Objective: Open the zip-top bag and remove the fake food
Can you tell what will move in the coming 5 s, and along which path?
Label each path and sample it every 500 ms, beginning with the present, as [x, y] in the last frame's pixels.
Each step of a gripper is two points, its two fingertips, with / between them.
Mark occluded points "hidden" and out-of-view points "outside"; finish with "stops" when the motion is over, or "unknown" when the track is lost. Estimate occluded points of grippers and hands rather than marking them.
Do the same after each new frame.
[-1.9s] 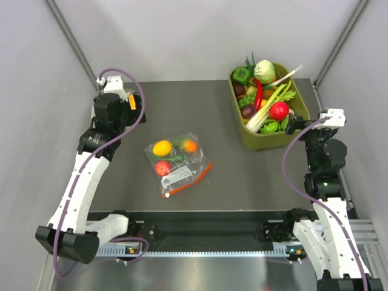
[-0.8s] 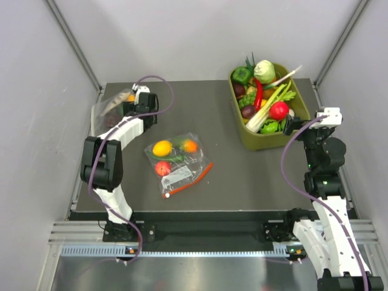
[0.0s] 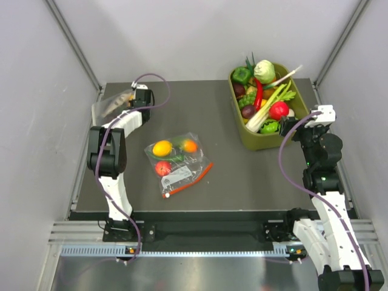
polka-dot zip-top bag: [115, 109] [146, 115] [171, 113] [183, 115] [187, 114] [187, 115] [195, 135] [200, 132] [207, 131] [208, 123] [214, 142]
clear bag of fake food with orange zipper: [178, 164] [178, 164] [178, 164] [178, 164] [178, 164] [178, 164] [175, 174] [174, 178] stops
bunch of purple grapes: [112, 116] [145, 122] [172, 121] [185, 123] [190, 124] [188, 125] [189, 137] [193, 132] [198, 127] [199, 122] [202, 137]
robot's left gripper: [136, 118]/[136, 118] [144, 96]/[144, 96] [168, 91]/[168, 91] [180, 96]/[180, 96] [184, 95]/[184, 95] [186, 96]/[186, 96] [176, 100]/[188, 102] [171, 101]/[185, 108] [188, 117]/[198, 129] [190, 119]/[199, 130] [194, 123]/[197, 126]
robot's right gripper: [283, 116]/[308, 114] [274, 116]/[299, 111] [227, 128]/[246, 114] [193, 146]/[207, 132] [185, 141]/[197, 131] [192, 135]/[192, 135] [188, 127]/[188, 127] [190, 112]/[190, 112] [195, 107]/[195, 107] [196, 104]/[196, 104] [198, 115]/[198, 115]

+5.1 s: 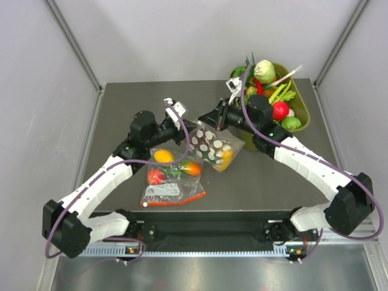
polka-dot zip-top bag: [215, 146] [218, 142] [214, 151] [216, 154] [218, 157] [221, 159] [223, 161] [224, 163] [221, 165] stops
bunch of purple grapes: [203, 140] [208, 139] [204, 146] [207, 152] [210, 157] [212, 160] [214, 161] stops
robot's left gripper: [196, 125]/[197, 126] [197, 124]/[202, 132] [194, 122]/[200, 131] [205, 133]/[207, 138] [209, 143]/[209, 143] [213, 147]/[213, 147] [213, 149]/[213, 149] [212, 142]/[213, 150] [211, 134]/[213, 143] stops
robot's right gripper: [199, 117]/[199, 117] [201, 121]/[201, 121] [201, 125]/[201, 125] [203, 126]/[203, 126] [218, 125]/[226, 116] [222, 149]/[227, 131] [214, 151]/[216, 137] [213, 143]/[213, 143] [213, 143]/[213, 143] [212, 146]/[212, 146] [211, 146]/[211, 146]

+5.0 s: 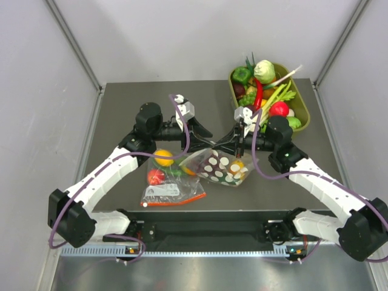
polka-dot zip-top bag: [219, 165] [219, 165] [221, 165] [224, 162] [228, 154] [227, 140] [222, 125] [212, 120] [210, 123] [194, 142] [193, 143]
bunch of purple grapes: [212, 164] [212, 164] [214, 163] [217, 160] [220, 151] [217, 141] [212, 130] [204, 126] [202, 127] [190, 145] [193, 146]
robot's left gripper: [213, 136]/[214, 145] [213, 138]/[214, 144] [214, 140]/[214, 141] [214, 139]/[214, 140] [213, 139]/[213, 140] [210, 138]/[211, 140] [200, 142]/[200, 143] [191, 151]/[192, 152] [192, 157]/[193, 158] [195, 162]/[196, 162] [195, 161]/[196, 161]
robot's right gripper: [211, 146]/[211, 146] [211, 146]/[211, 146] [212, 144]/[212, 144] [216, 139]/[216, 139] [222, 127]/[222, 127] [219, 112]/[219, 112] [207, 93]/[207, 93] [200, 88]/[200, 88] [198, 92]/[199, 92] [204, 114]/[215, 109] [191, 142]/[202, 133]

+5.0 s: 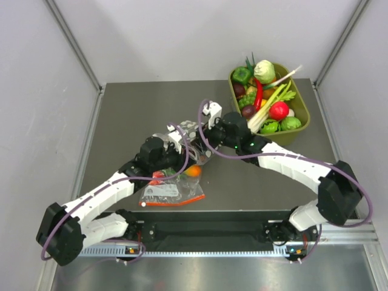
polka-dot zip-top bag: [193, 142] [190, 143] [189, 143] [189, 143] [189, 144] [190, 143] [191, 142] [193, 141] [197, 144] [200, 145] [202, 144]
robot's left gripper: [195, 161]/[196, 161] [194, 162]/[194, 163] [193, 163]/[194, 164] [185, 159]/[194, 164] [166, 149]/[179, 150] [161, 157]/[172, 154] [167, 155]/[169, 155] [167, 135]/[167, 135] [182, 139]/[182, 139] [184, 138]/[184, 138] [185, 138]/[185, 138]
robot's right gripper: [191, 142]/[202, 133] [185, 151]/[195, 142] [182, 151]/[187, 147] [187, 147]/[187, 147] [194, 138]/[194, 138] [197, 139]/[197, 139] [200, 140]/[200, 140] [211, 130]/[211, 130] [222, 136]/[223, 135] [214, 132]/[222, 127] [196, 144]/[202, 139]

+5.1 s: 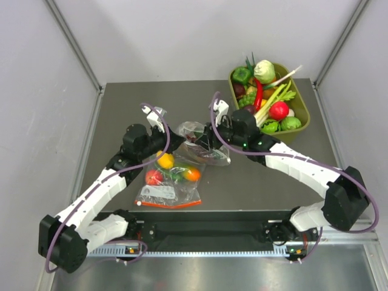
polka-dot zip-top bag: [202, 144] [202, 144] [199, 144] [198, 144] [200, 144] [202, 149] [205, 154] [204, 160] stops
bunch of purple grapes: [193, 141] [194, 142] [194, 142] [194, 141] [195, 139] [195, 145] [192, 149] [203, 137] [236, 108] [250, 92] [247, 90]
robot's left gripper: [185, 138]/[185, 138] [188, 140]/[188, 140] [187, 141]/[187, 141] [185, 141]/[185, 141] [182, 139]/[182, 139] [182, 140]/[182, 140] [184, 142]/[184, 142] [183, 145]/[183, 145] [182, 145]/[182, 145] [181, 145]/[181, 145] [179, 147]/[179, 147]
robot's right gripper: [195, 142]/[201, 137] [194, 146]/[203, 140] [190, 154]/[203, 144] [196, 149]/[197, 148] [198, 140]/[199, 139] [197, 147]/[198, 146] [195, 152]/[196, 151] [205, 138]/[205, 137] [244, 102]/[245, 102] [251, 85]/[252, 85] [247, 91]/[251, 90]

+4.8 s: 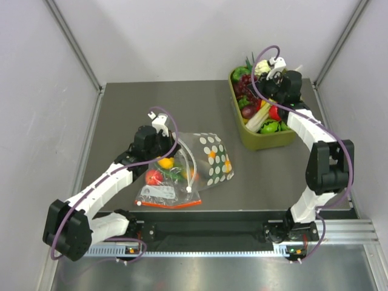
polka-dot zip-top bag: [204, 161] [204, 161] [203, 160] [199, 152] [197, 148] [199, 146] [201, 145] [200, 148] [200, 148] stops
bunch of purple grapes: [247, 89] [247, 91] [247, 97] stops
round dark purple fruit: [248, 112] [248, 112] [250, 117] hidden [256, 129] hidden hidden hidden [256, 129] stops
robot's left gripper: [180, 146]/[180, 146] [179, 147]/[179, 147] [181, 145]/[181, 145] [182, 136]/[182, 136] [180, 136]/[180, 136] [181, 137]/[181, 137] [184, 138]/[184, 138] stops
robot's right gripper: [249, 86]/[250, 86] [244, 94]/[257, 90] [253, 89]/[271, 83] [207, 130]/[218, 117] [186, 164]/[190, 148] [186, 149]/[196, 139] [195, 139]/[204, 134] [196, 134]/[203, 127] [179, 161]/[185, 152] [187, 148]/[197, 140] [196, 138]/[206, 134]

